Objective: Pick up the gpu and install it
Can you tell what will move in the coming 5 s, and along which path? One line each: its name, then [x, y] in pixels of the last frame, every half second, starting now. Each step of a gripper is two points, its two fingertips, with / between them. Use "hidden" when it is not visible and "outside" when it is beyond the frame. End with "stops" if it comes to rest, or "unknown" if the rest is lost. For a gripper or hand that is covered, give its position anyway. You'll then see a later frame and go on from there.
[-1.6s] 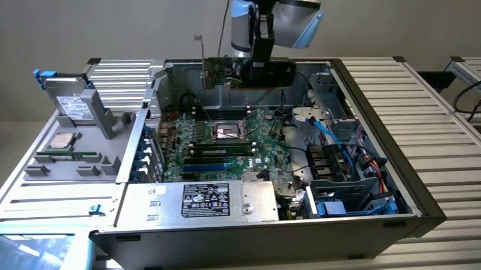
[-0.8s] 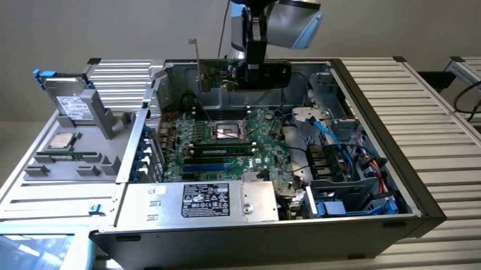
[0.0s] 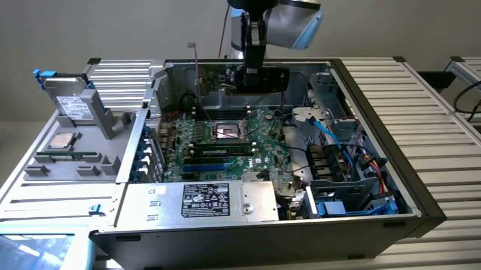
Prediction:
graphics card: [242, 79] [242, 83] [240, 87] [234, 93] [226, 98] [217, 103] [212, 109] [211, 116] [210, 123] [209, 129] [208, 133]
gripper: [250, 76]/[251, 82] [250, 80]/[251, 85] [249, 84]/[250, 89] [245, 90]/[246, 96] [235, 96]/[235, 102] [226, 101]/[226, 107] [221, 105]/[221, 111] [219, 112]/[219, 118] [219, 119]/[219, 125] [218, 126]/[217, 133] [217, 130]/[217, 137]

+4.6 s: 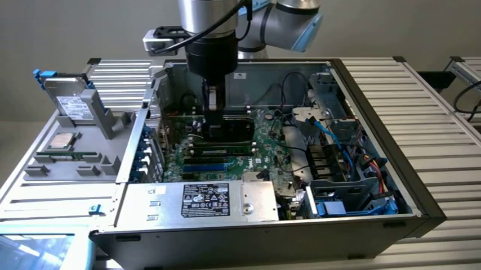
graphics card: [209, 130] [208, 134] [207, 138] [207, 142] [207, 145] [206, 147] [206, 150] [206, 151] stops
gripper: [218, 127]/[217, 134] [217, 131]/[217, 138] [217, 135]/[217, 142] [217, 138]/[217, 145] [217, 142]/[217, 148] [216, 145]/[216, 152] [215, 147]/[215, 154] [214, 150]/[214, 156] stops

